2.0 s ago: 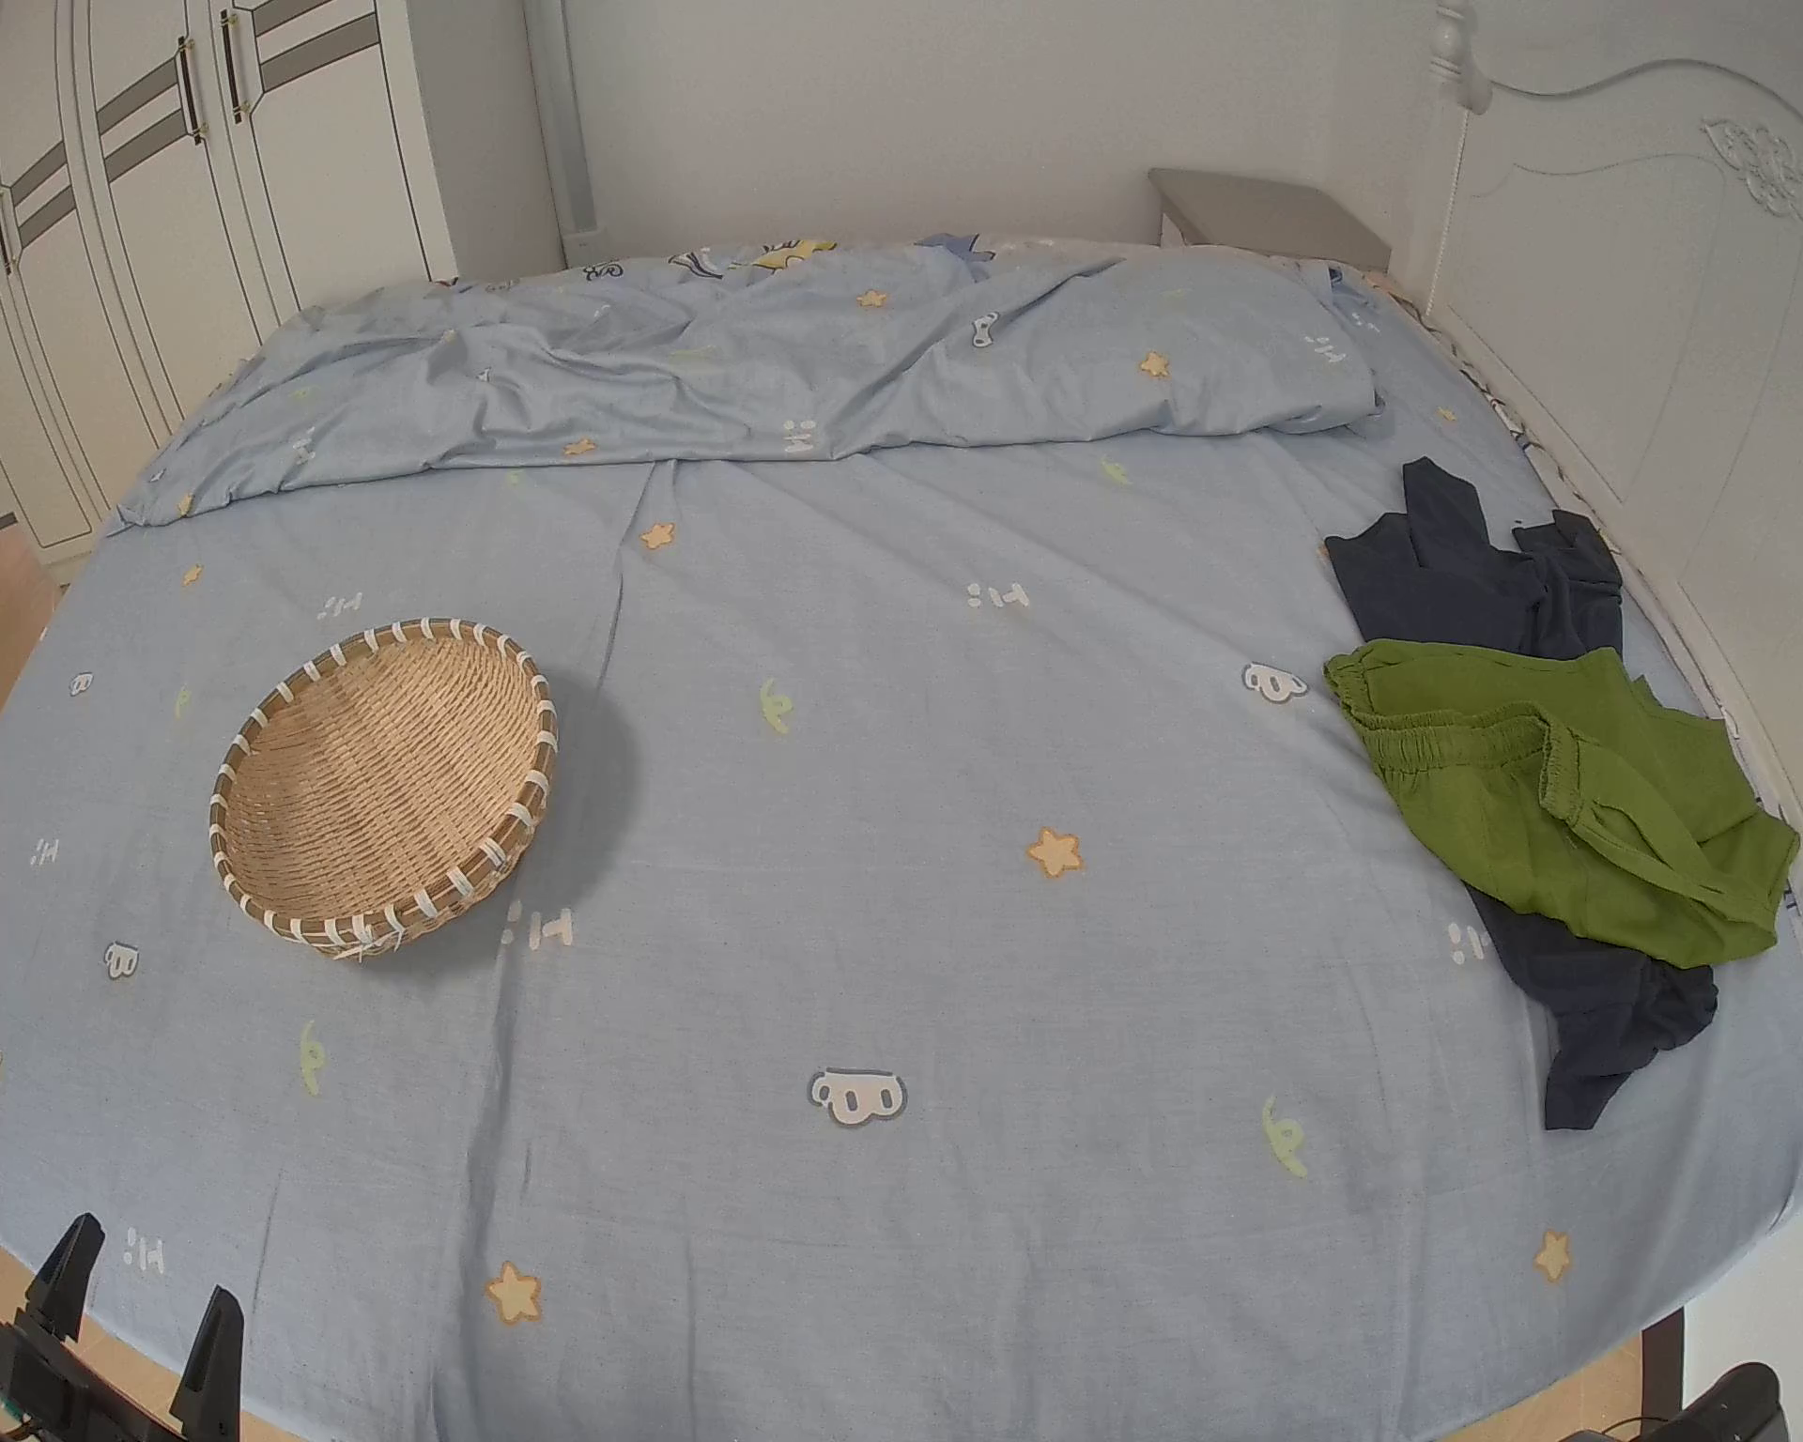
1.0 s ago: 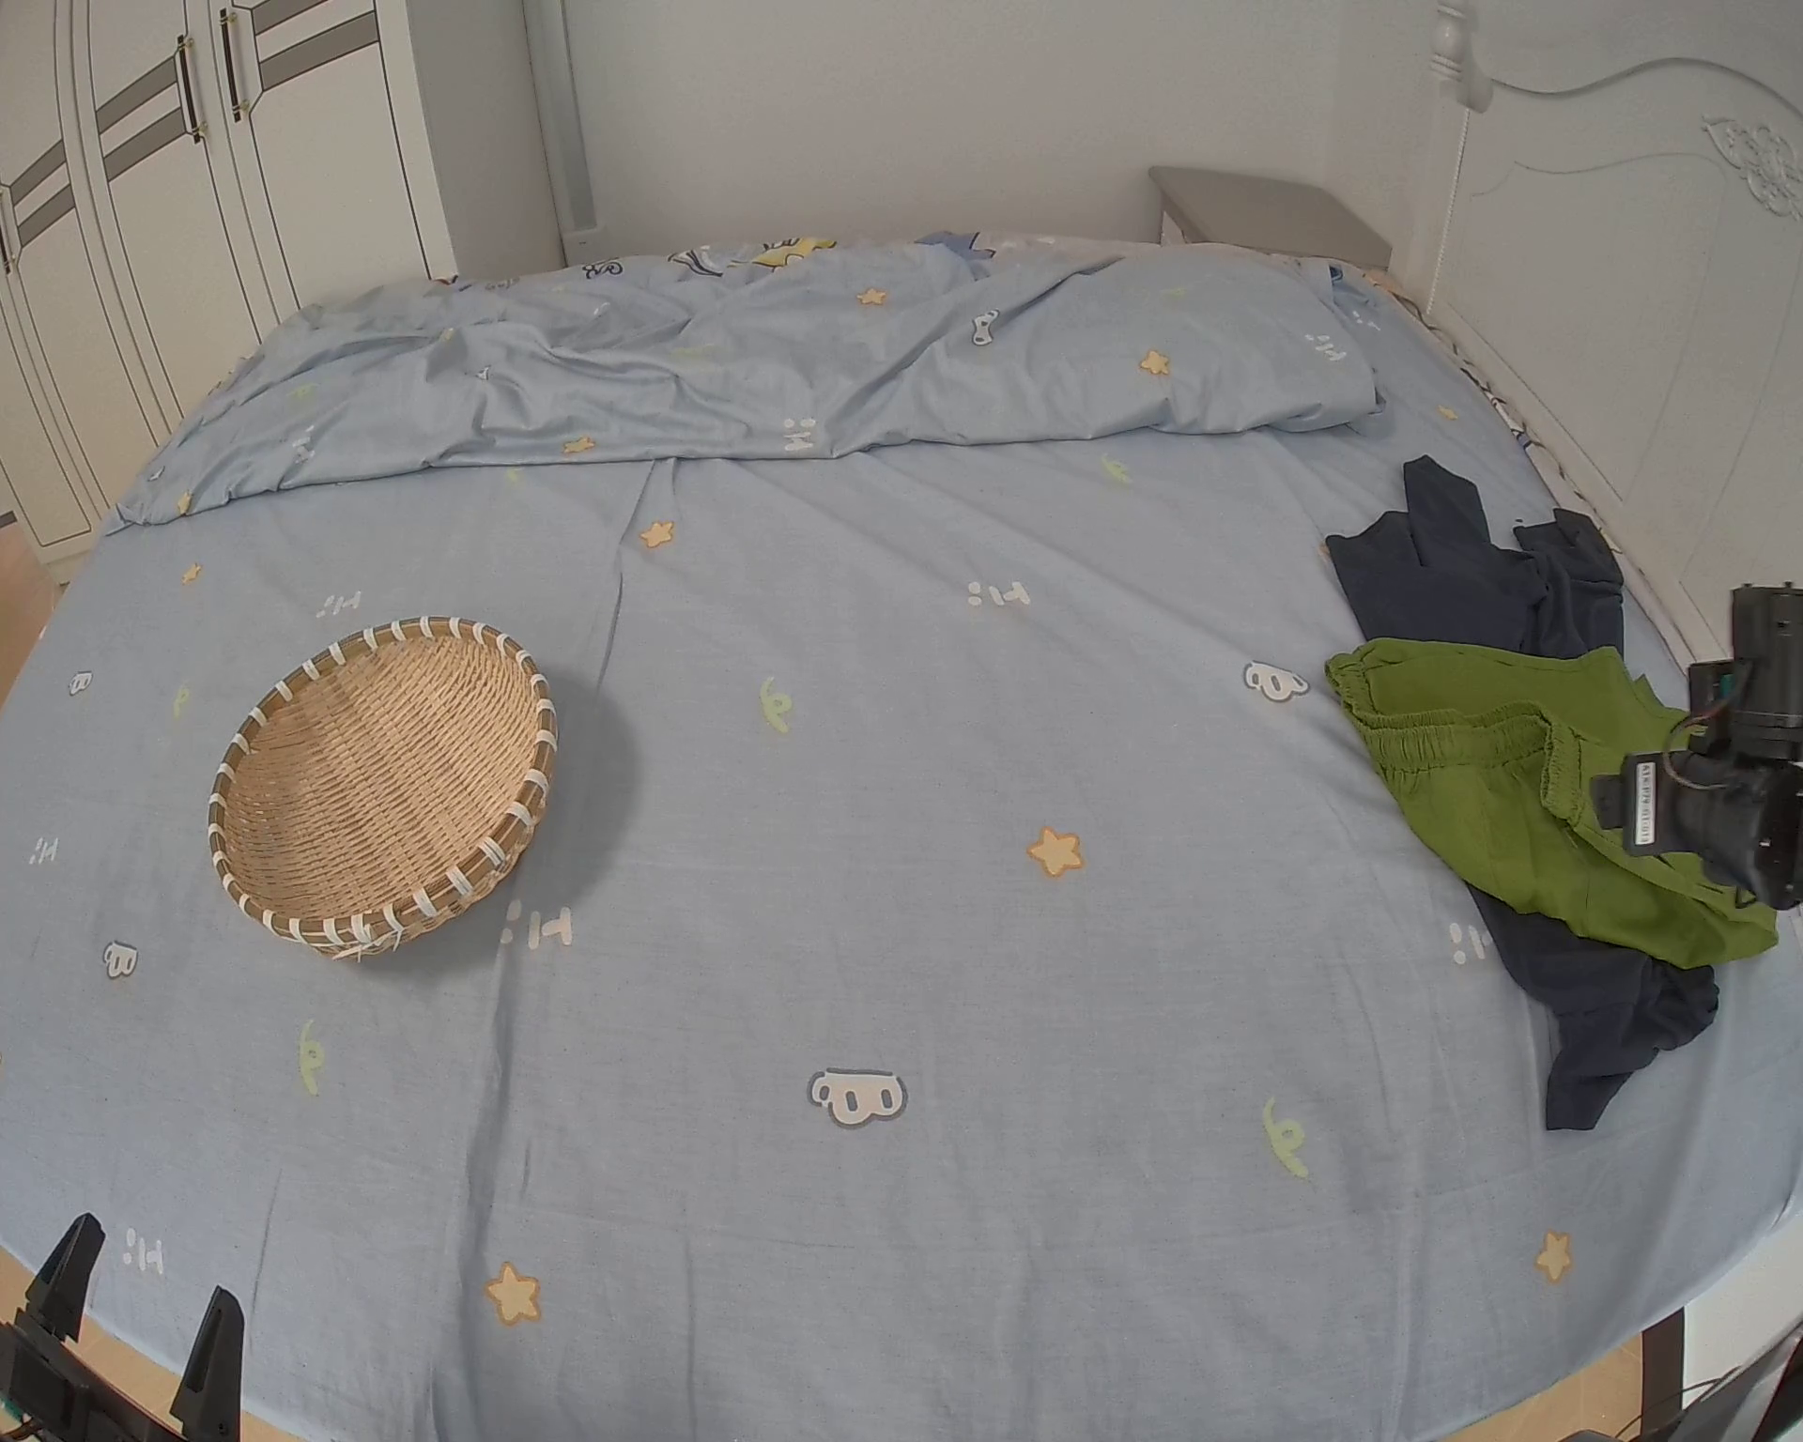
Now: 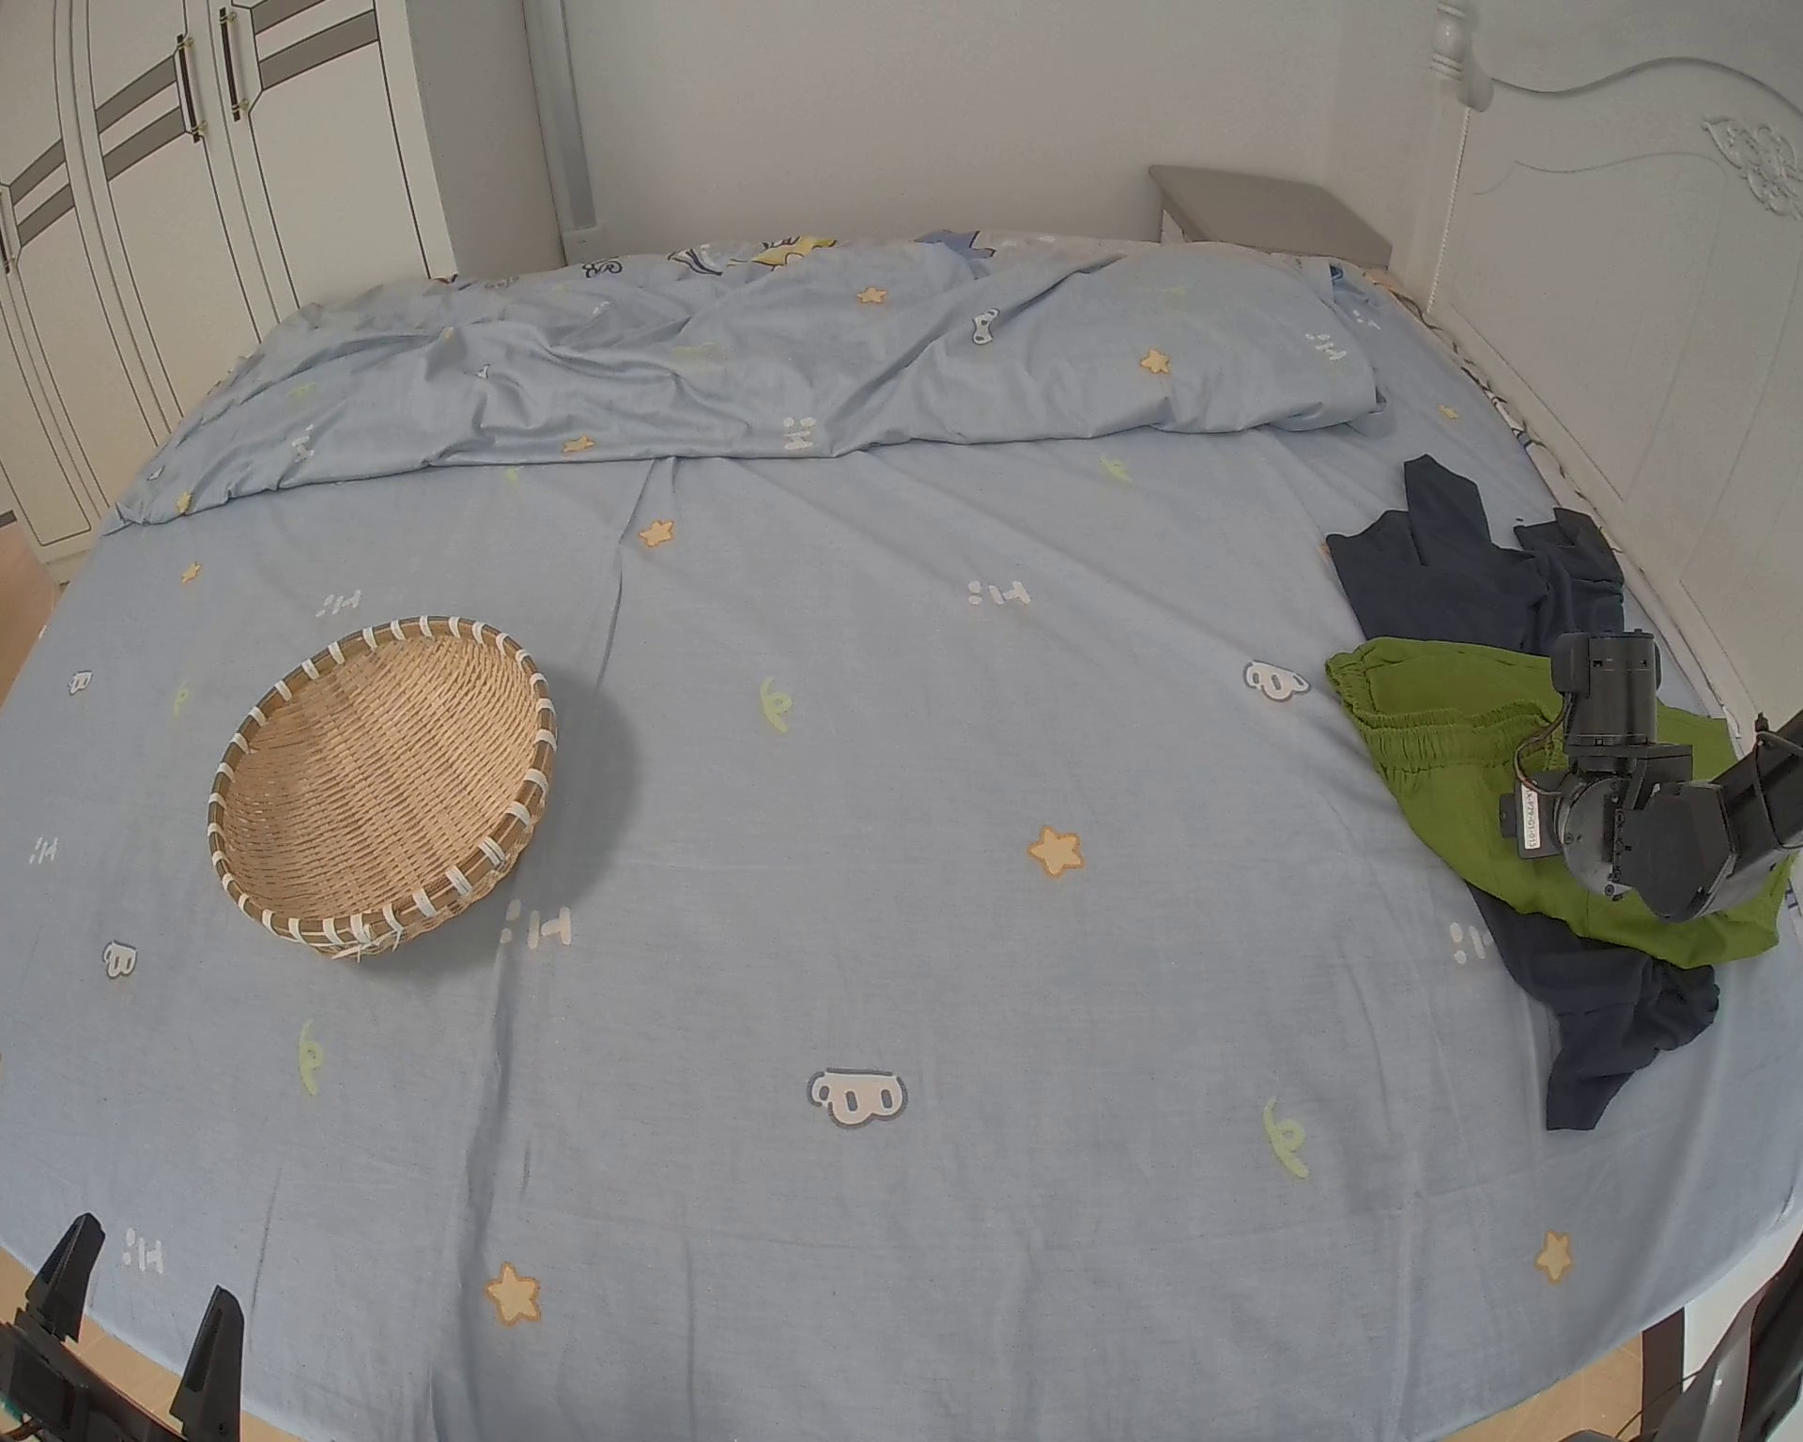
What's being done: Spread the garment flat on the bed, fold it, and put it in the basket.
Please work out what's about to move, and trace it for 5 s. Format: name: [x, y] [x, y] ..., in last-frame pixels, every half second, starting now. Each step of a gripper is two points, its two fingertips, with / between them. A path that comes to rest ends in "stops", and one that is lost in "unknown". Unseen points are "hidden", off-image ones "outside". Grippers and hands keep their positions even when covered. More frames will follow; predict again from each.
green drawstring shorts: [1564, 791] [1564, 791] [1561, 791] [1542, 796] [1446, 871] [1270, 958] [1095, 1037] [1075, 1041] [1055, 1044] stops
robot's left gripper: [88, 1210]/[216, 1286] [88, 1210]/[217, 1286] [88, 1210]/[216, 1286] [88, 1210]/[217, 1286] [88, 1210]/[217, 1286] [88, 1210]/[216, 1286] [88, 1210]/[216, 1286] [88, 1209]/[217, 1286] [86, 1207]/[219, 1288] [10, 1123]/[81, 1229] [273, 1016]/[337, 1062]
robot's right gripper: [1513, 805]/[1627, 783] [1562, 799]/[1587, 794] [1576, 800]/[1590, 796] [1528, 818]/[1545, 812] [1331, 958]/[1349, 956] [960, 947]/[987, 943] [624, 1061]/[740, 1041] [686, 1150]/[902, 1095] [1223, 1129]/[1362, 1099] [1472, 1176]/[1535, 1149] [1429, 1149]/[1492, 1123]

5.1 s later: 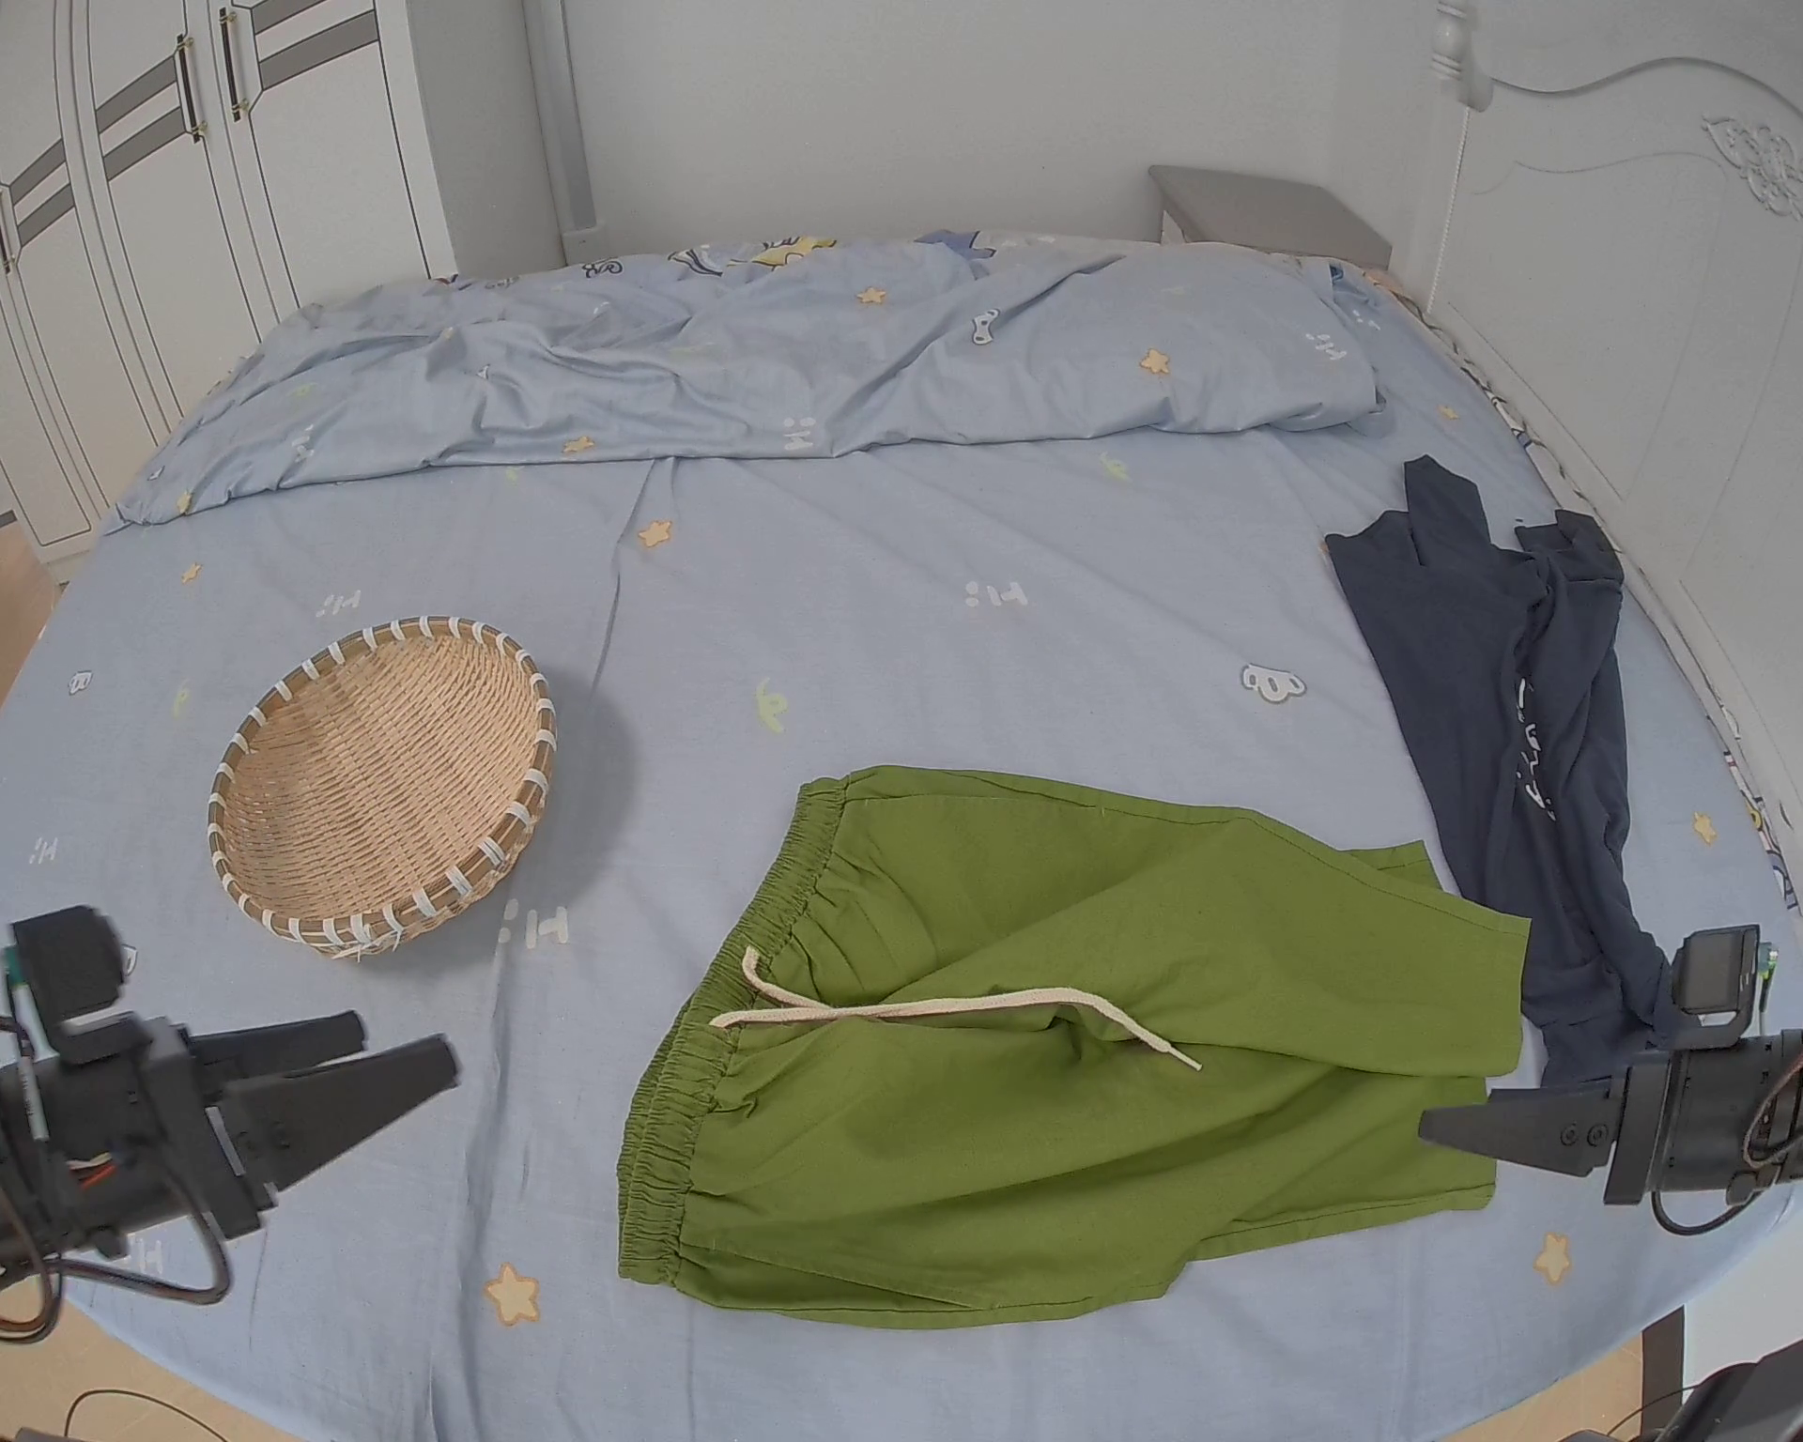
green drawstring shorts: [1051, 1045] [1051, 1045] [1051, 1045] [1041, 1048] [1017, 1056] [996, 1063] [989, 1068] [983, 1074] stops
robot's left gripper: [356, 1011]/[437, 1041] [583, 1192]/[688, 1260] [596, 1234]/[698, 1287] [632, 1221]/[729, 1266] [654, 1248]/[665, 1252] [532, 1215]/[537, 1214] [534, 1254]/[540, 1254] stops
robot's right gripper: [1415, 1127]/[1481, 1104] [1361, 1100]/[1428, 1076] [1336, 1124]/[1401, 1097] [1331, 1129]/[1396, 1101] [1332, 1135]/[1397, 1106] [1370, 1230]/[1440, 1205] [1352, 1275]/[1426, 1248] [1354, 1280]/[1417, 1270] [1343, 1275]/[1407, 1266] [1334, 1255]/[1397, 1244] [1354, 1262]/[1375, 1259]

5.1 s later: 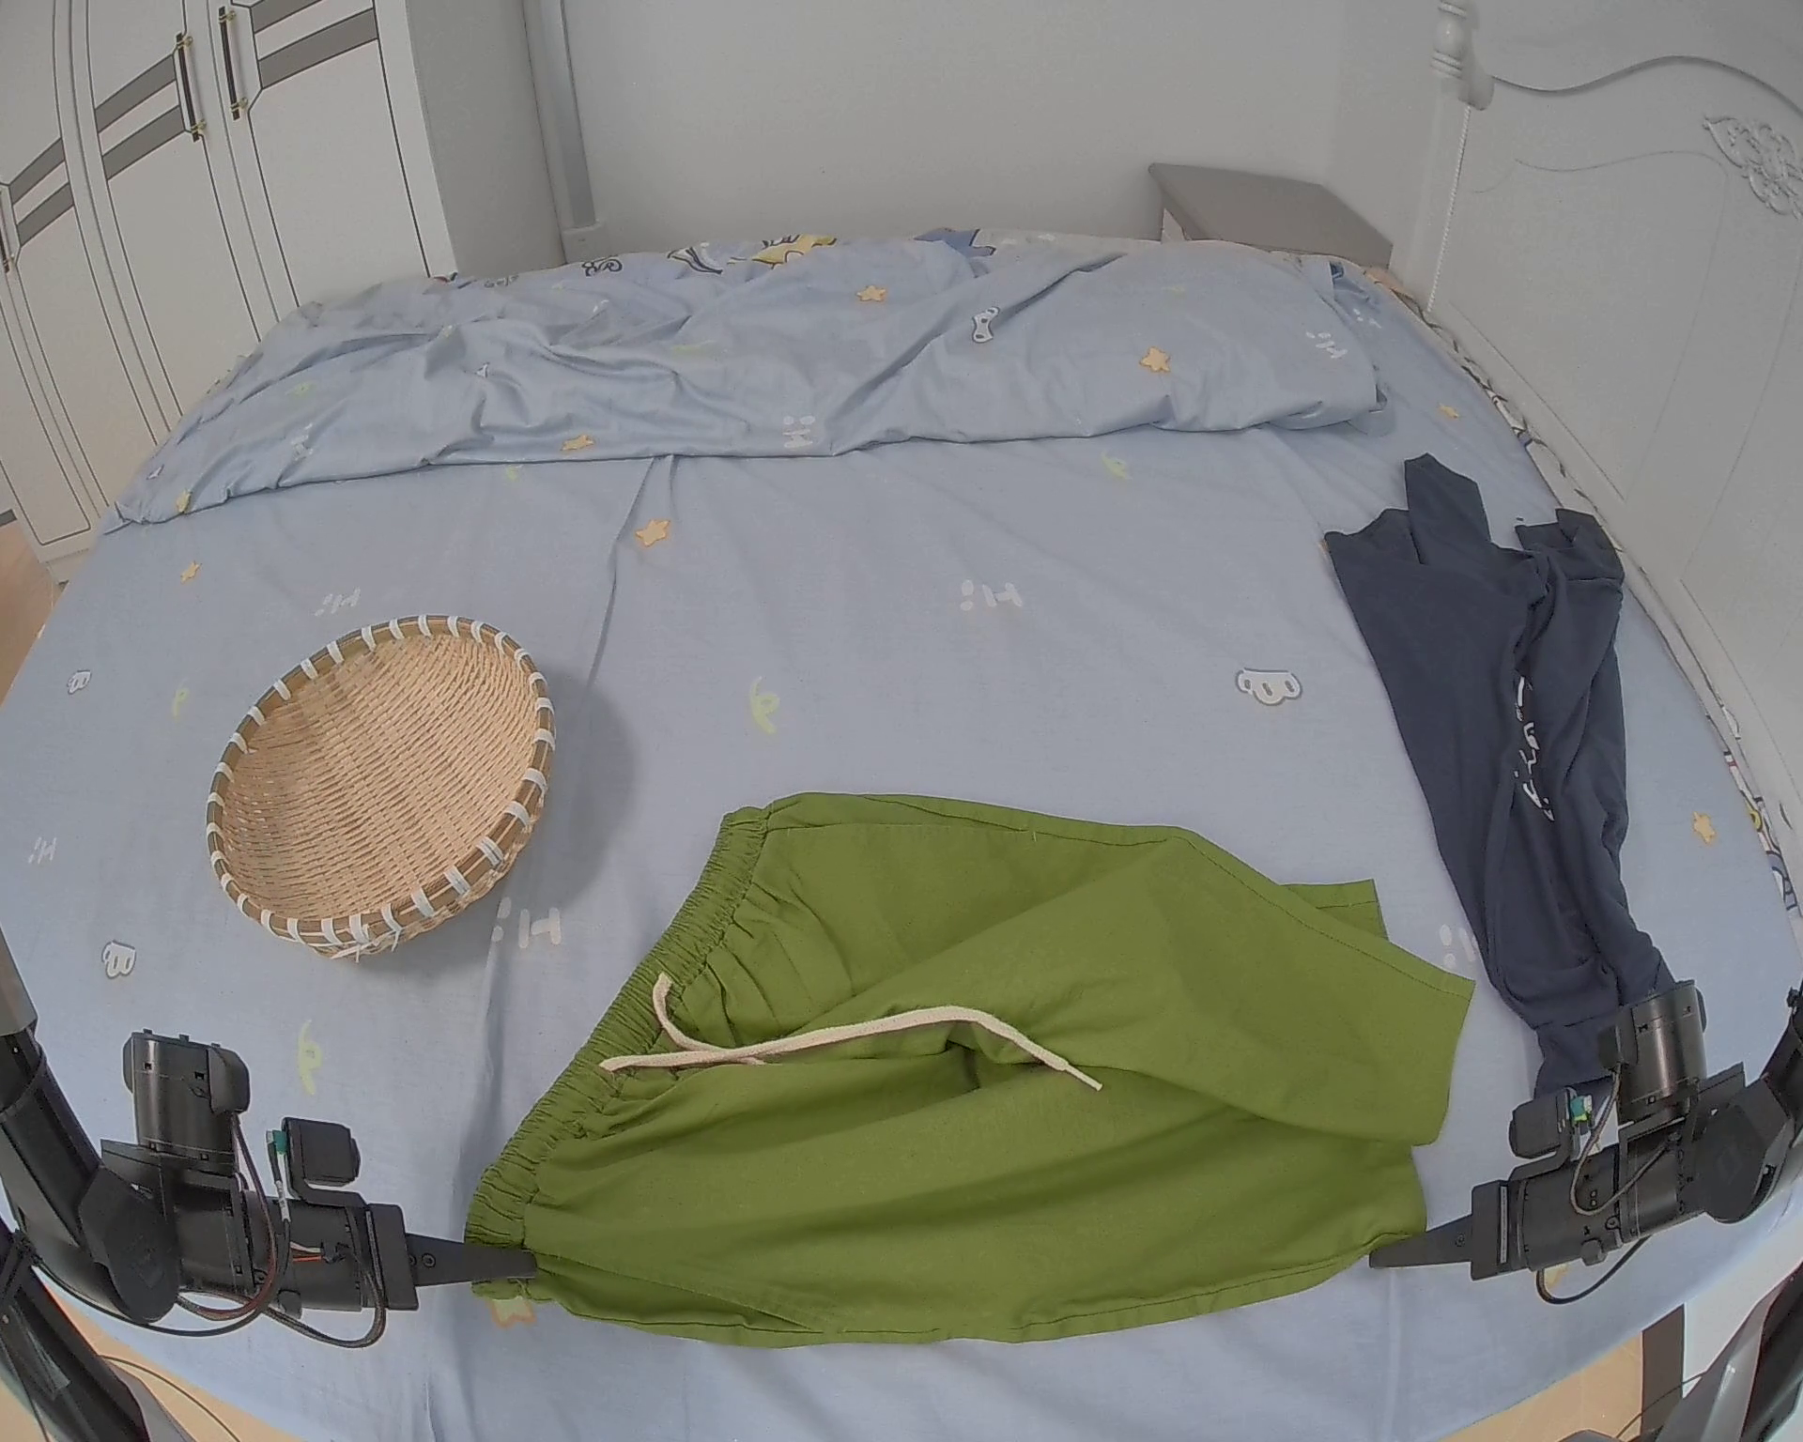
green drawstring shorts: [972, 1079] [956, 1103] [946, 1127] [942, 1142] [944, 1144] [944, 1144] [944, 1144] [947, 1172] [951, 1205] stops
round wicker basket: [383, 786] [383, 786] [383, 786] [383, 786] [383, 786] [383, 786] [383, 786] [376, 807] [369, 832] [367, 841] [355, 842]
robot's left gripper: [516, 1254]/[521, 1254] [495, 1297]/[503, 1298] [497, 1361]/[505, 1362] [499, 1374]/[507, 1375] [471, 1367]/[544, 1386] [435, 1277]/[508, 1280] [471, 961]/[539, 948] [523, 943]/[594, 928] [535, 886]/[605, 860] [599, 889]/[680, 839] [636, 941]/[716, 903]
robot's right gripper: [1365, 1261]/[1370, 1261] [1376, 1272]/[1382, 1272] [1392, 1313]/[1399, 1312] [1399, 1332]/[1406, 1330] [1361, 1351]/[1431, 1329] [1403, 1259]/[1465, 1249] [1449, 959]/[1507, 959] [1454, 954]/[1511, 954] [1452, 962]/[1510, 962] [1446, 970]/[1505, 969] [1433, 989]/[1492, 986]

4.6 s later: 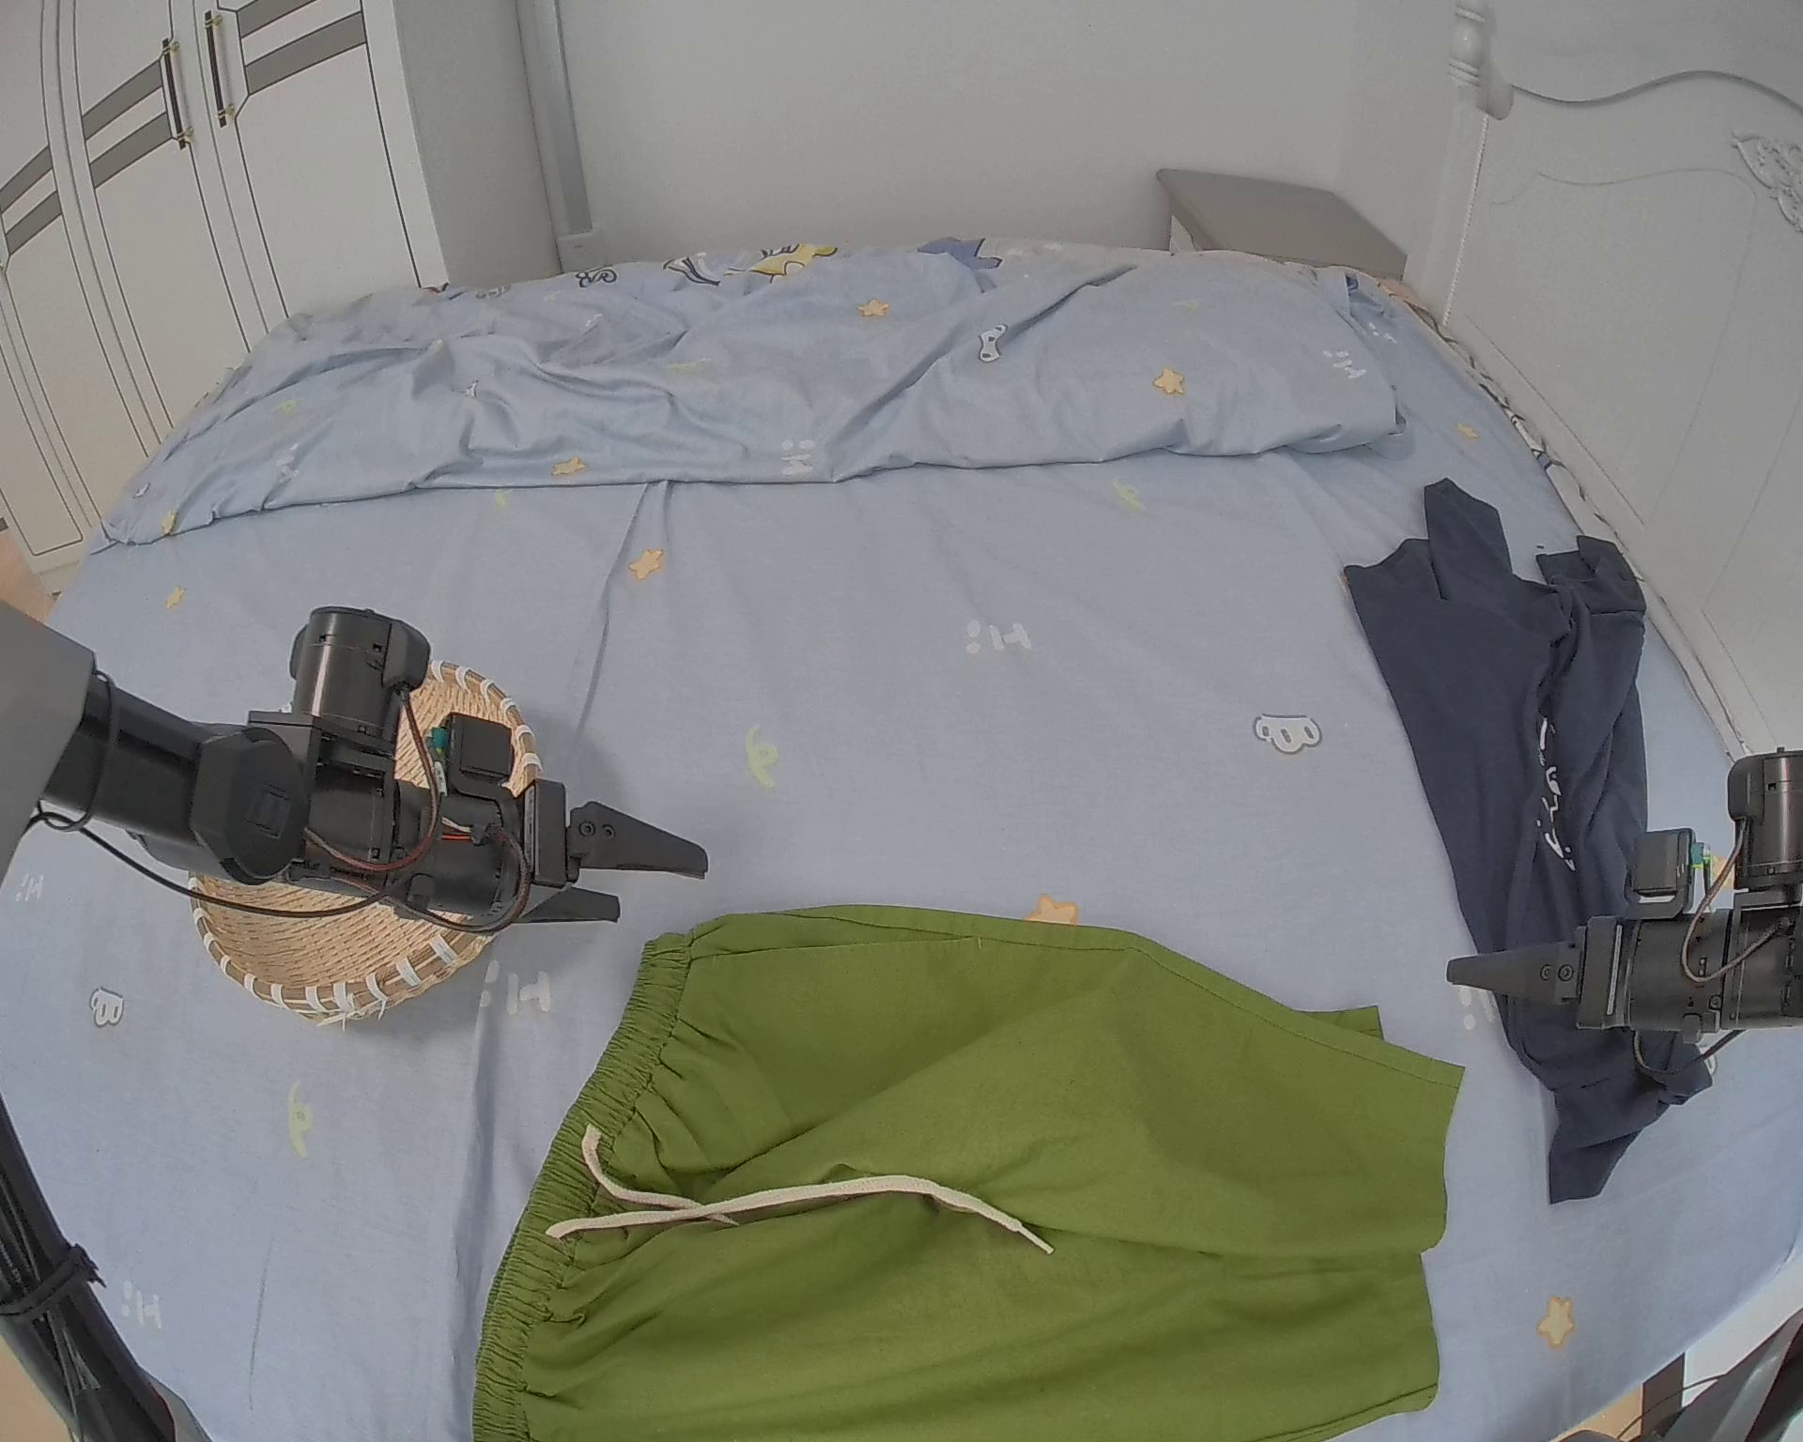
green drawstring shorts: [952, 1217] [952, 1217] [952, 1217] [949, 1211] [949, 1208] [949, 1208] [952, 1194] [954, 1180] [960, 1170] [968, 1163] [974, 1151]
robot's left gripper: [611, 896]/[692, 853] [641, 950]/[722, 912] [670, 949]/[696, 937] [667, 931]/[675, 927] [666, 922]/[674, 918] [666, 922]/[675, 918] [664, 919]/[672, 915] [638, 879]/[647, 875] [634, 864]/[642, 860] stops
robot's right gripper: [1444, 974]/[1503, 973] [1433, 989]/[1492, 986] [1431, 992]/[1489, 989] [1418, 1039]/[1478, 1039] [1383, 1088]/[1447, 1083] [1370, 1084]/[1431, 1076] [1397, 1087]/[1402, 1086] [1434, 1007]/[1440, 1006] [1460, 1073]/[1466, 1070] [1516, 1066]/[1520, 1060] [1508, 1002]/[1512, 998]

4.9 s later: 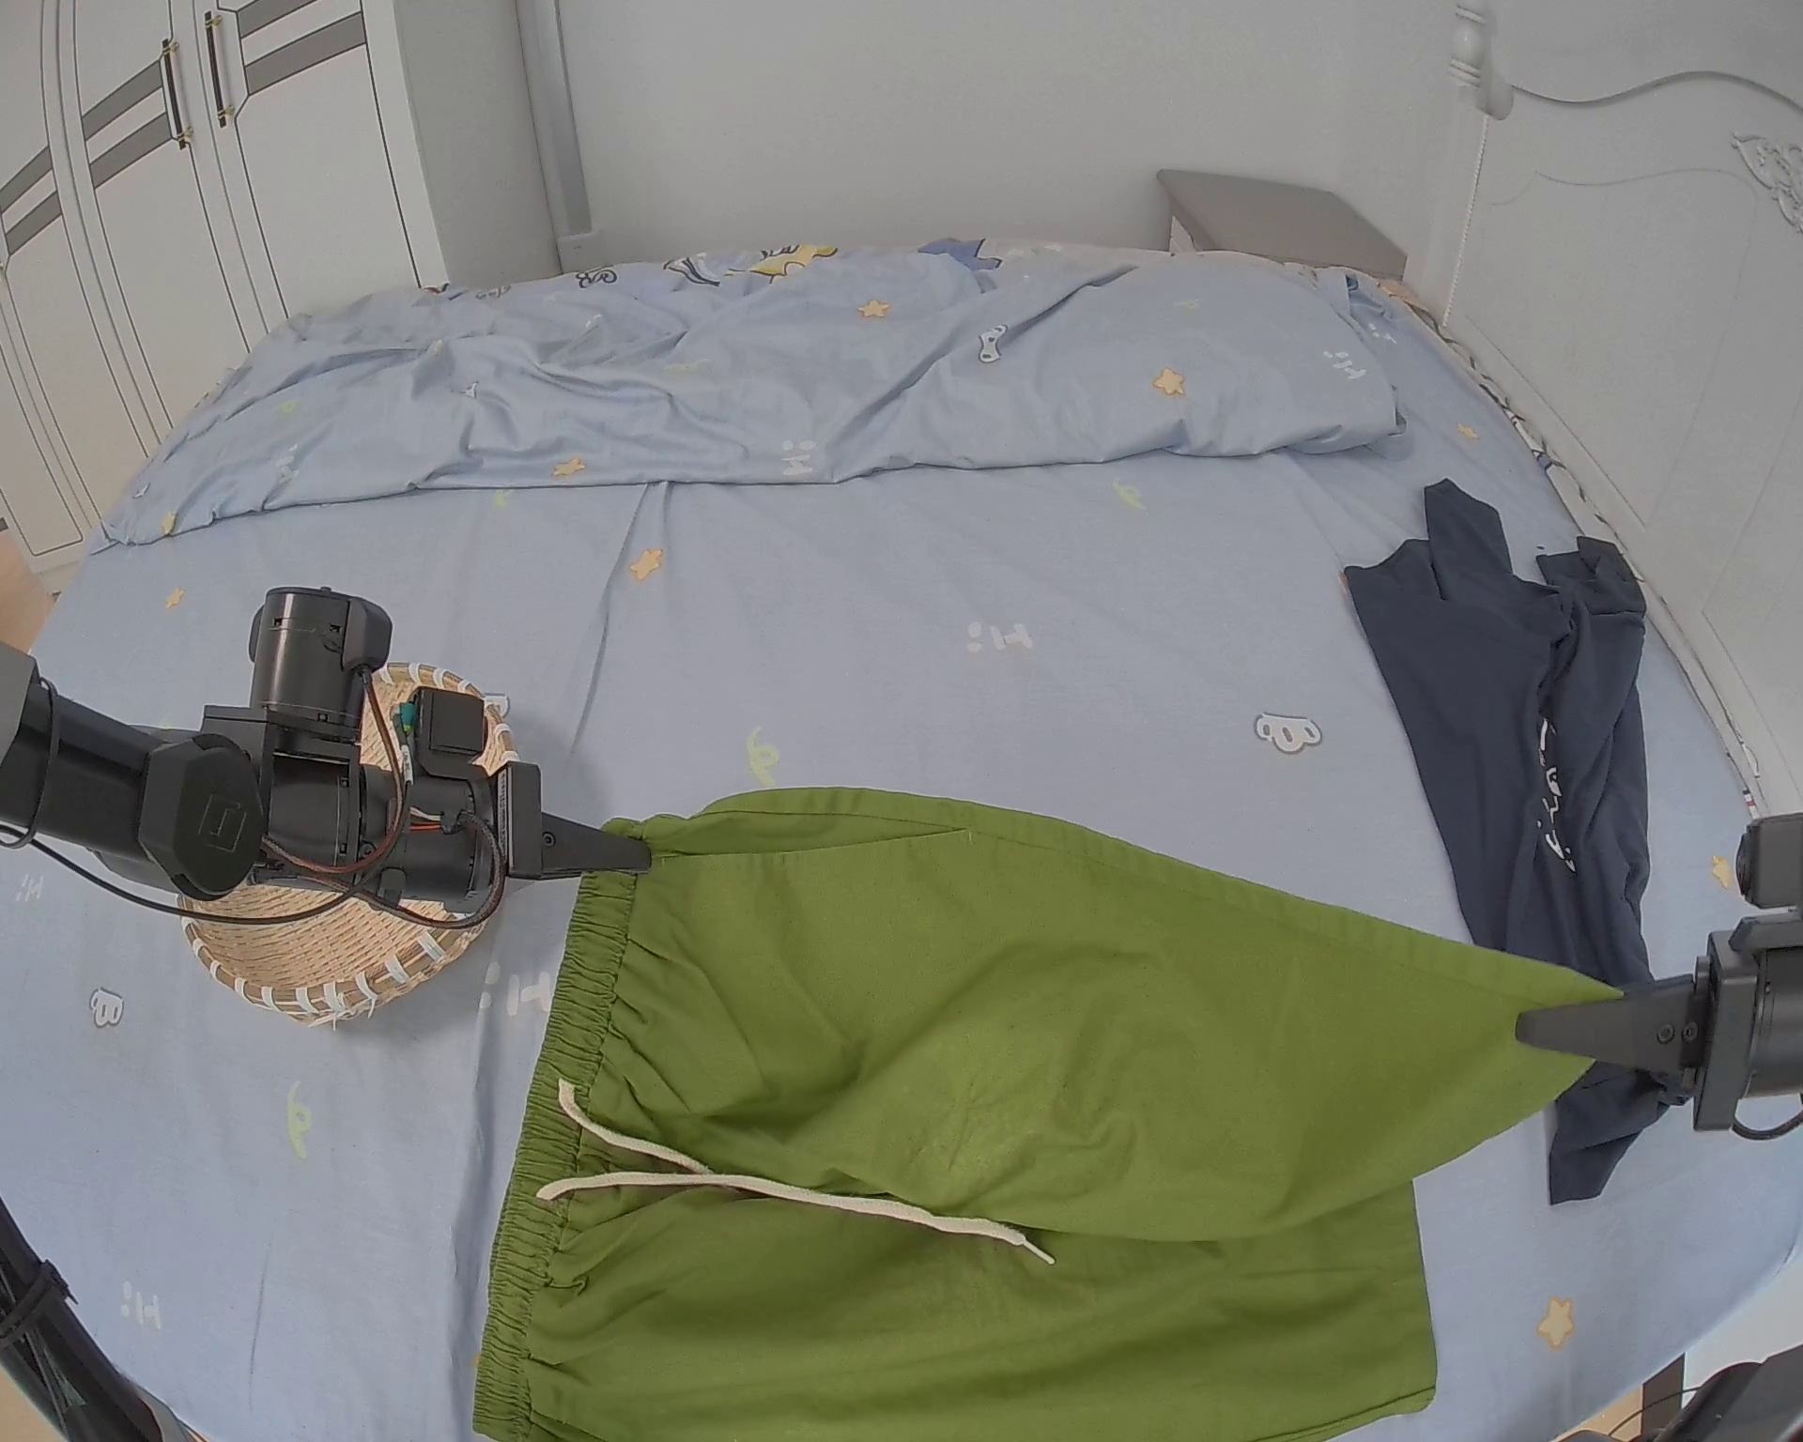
green drawstring shorts: [975, 1157] [972, 1127] [970, 1097] [966, 1076] [964, 1068] [962, 1061] [961, 1064] [964, 1084] stops
robot's left gripper: [628, 850]/[636, 846] [605, 840]/[614, 837] [583, 802]/[591, 799] [572, 791]/[580, 788] [562, 771]/[569, 769] [551, 772]/[558, 769] [553, 776]/[561, 774] [532, 782]/[595, 762] [540, 766]/[616, 747] [528, 833]/[600, 799] [467, 1210]/[527, 1191]
robot's right gripper: [1514, 1030]/[1518, 1025] [1443, 862]/[1449, 861] [1385, 705]/[1392, 707] [1328, 647]/[1335, 648] [1303, 610]/[1310, 612] [1284, 613]/[1292, 614] [1285, 632]/[1293, 633] [1255, 649]/[1294, 655] [1255, 634]/[1338, 650] [1359, 804]/[1439, 826] [1435, 1200]/[1500, 1187]

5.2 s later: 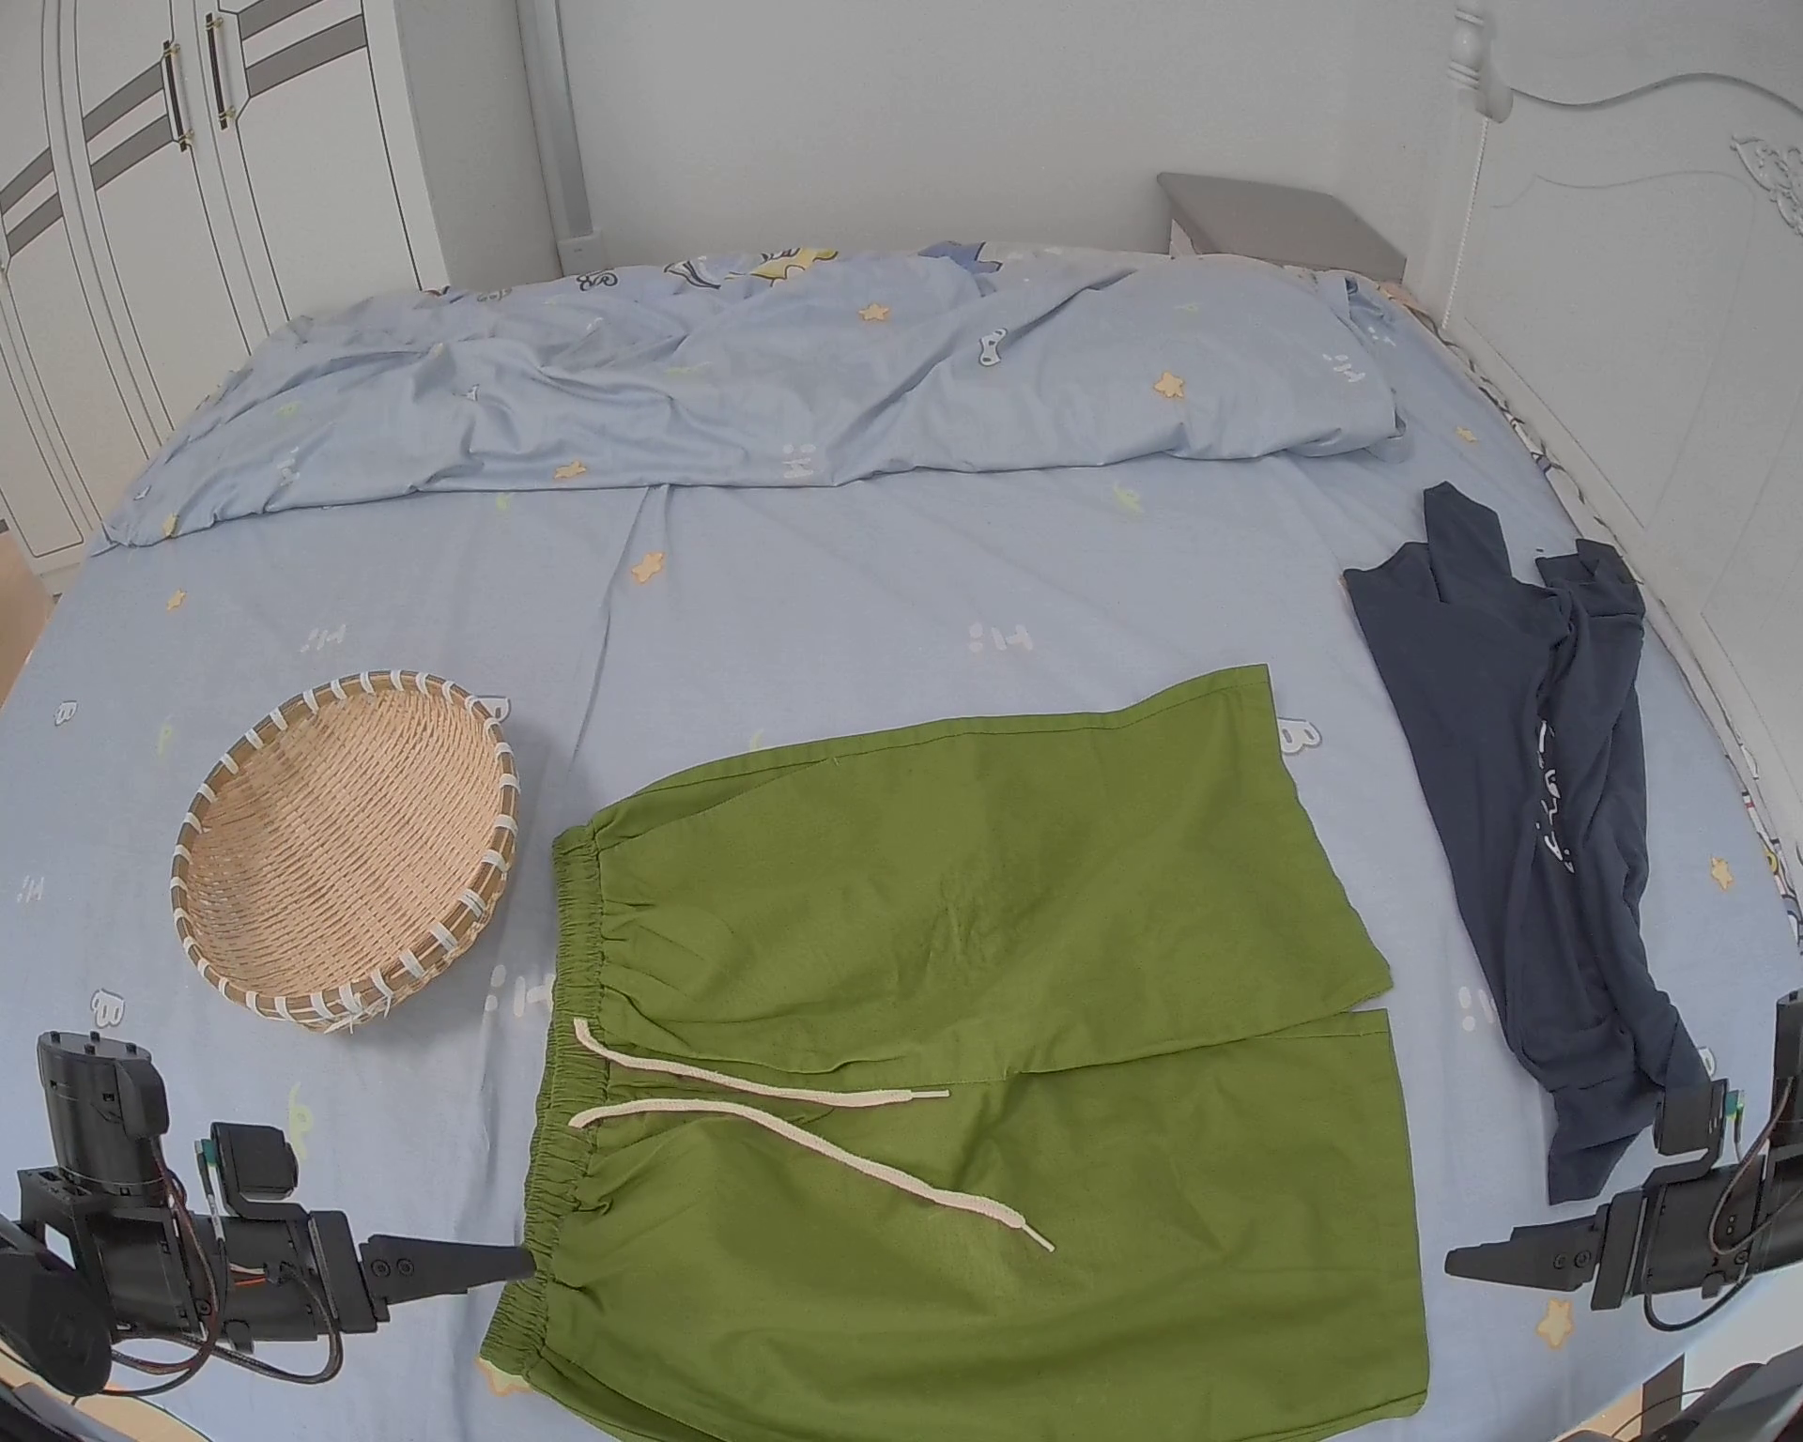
robot's left gripper: [457, 1264]/[517, 1248] [477, 1338]/[556, 1352] [486, 1358]/[565, 1366] [488, 1334]/[565, 1341] [529, 1325]/[535, 1326] [499, 1310]/[506, 1310] [486, 1298]/[492, 1297] stops
robot's right gripper: [1441, 1264]/[1503, 1241] [1439, 1283]/[1501, 1258] [1437, 1287]/[1500, 1262] [1437, 1286]/[1500, 1262] [1439, 1283]/[1502, 1260] [1407, 1343]/[1478, 1310] [1367, 1430]/[1442, 1387] outside/[1409, 1401] outside/[1395, 1407] outside/[1385, 1406] [1350, 1426]/[1356, 1422]

